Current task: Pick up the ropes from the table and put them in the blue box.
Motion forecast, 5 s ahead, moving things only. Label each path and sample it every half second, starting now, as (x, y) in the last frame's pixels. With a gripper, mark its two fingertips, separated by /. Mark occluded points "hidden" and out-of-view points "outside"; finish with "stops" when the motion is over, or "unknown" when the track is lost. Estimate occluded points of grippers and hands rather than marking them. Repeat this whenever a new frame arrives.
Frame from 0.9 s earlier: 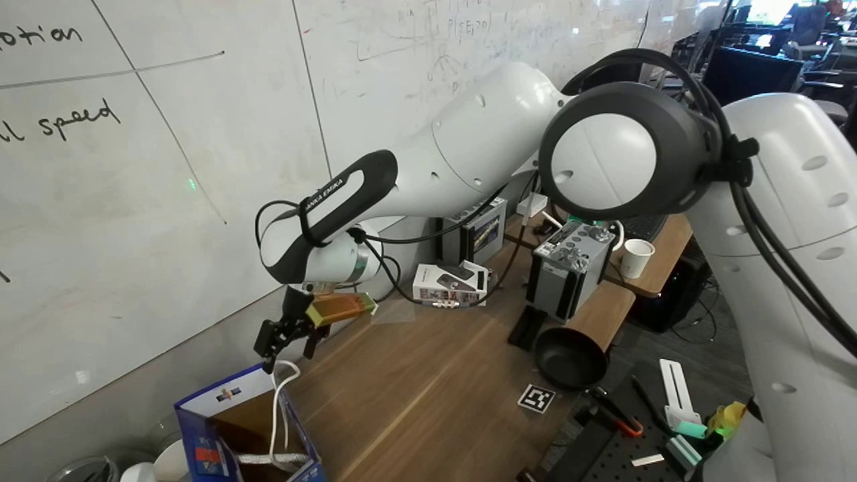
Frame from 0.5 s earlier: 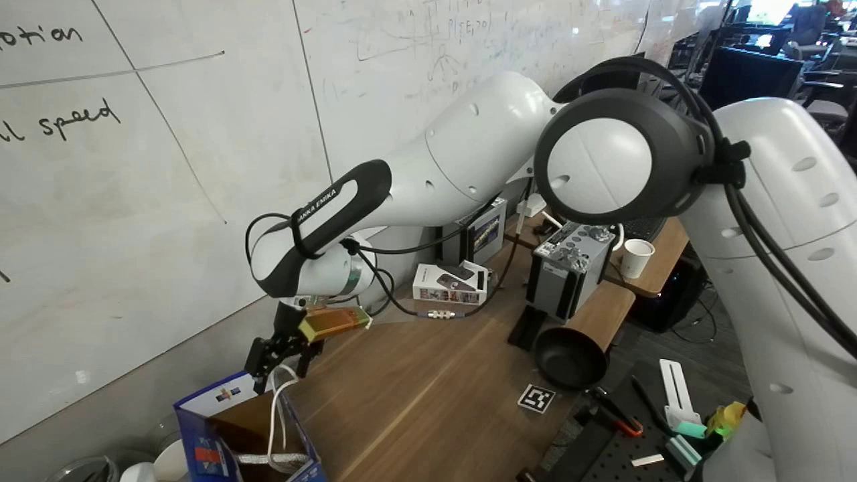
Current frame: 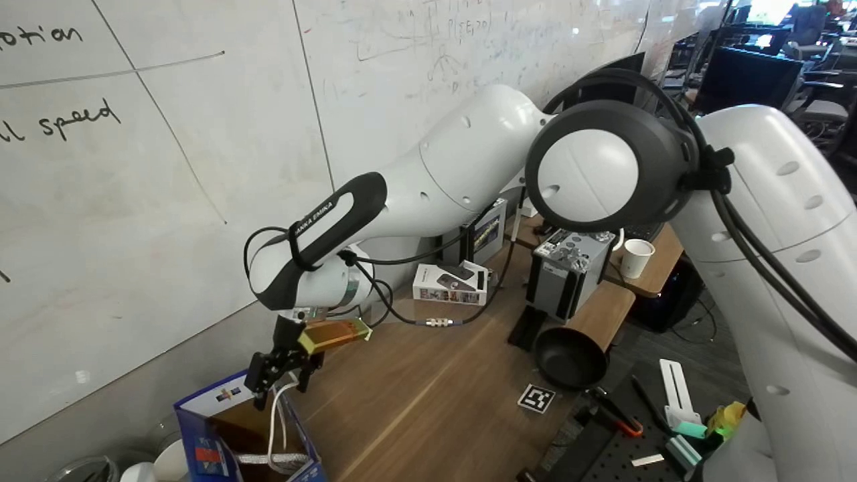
white rope: (276, 435) (272, 430) (267, 431) (260, 435) (258, 438) (270, 454) stops
gripper: (298, 391)/(259, 408) (285, 382)/(245, 396) (273, 379)/(230, 392) (262, 384)/(216, 399) (256, 381)/(210, 396) (252, 373)/(204, 386) (321, 336)/(286, 356) (416, 275)/(392, 298) (491, 245)/(473, 271) (548, 223)/(535, 253) (586, 214)/(575, 244)

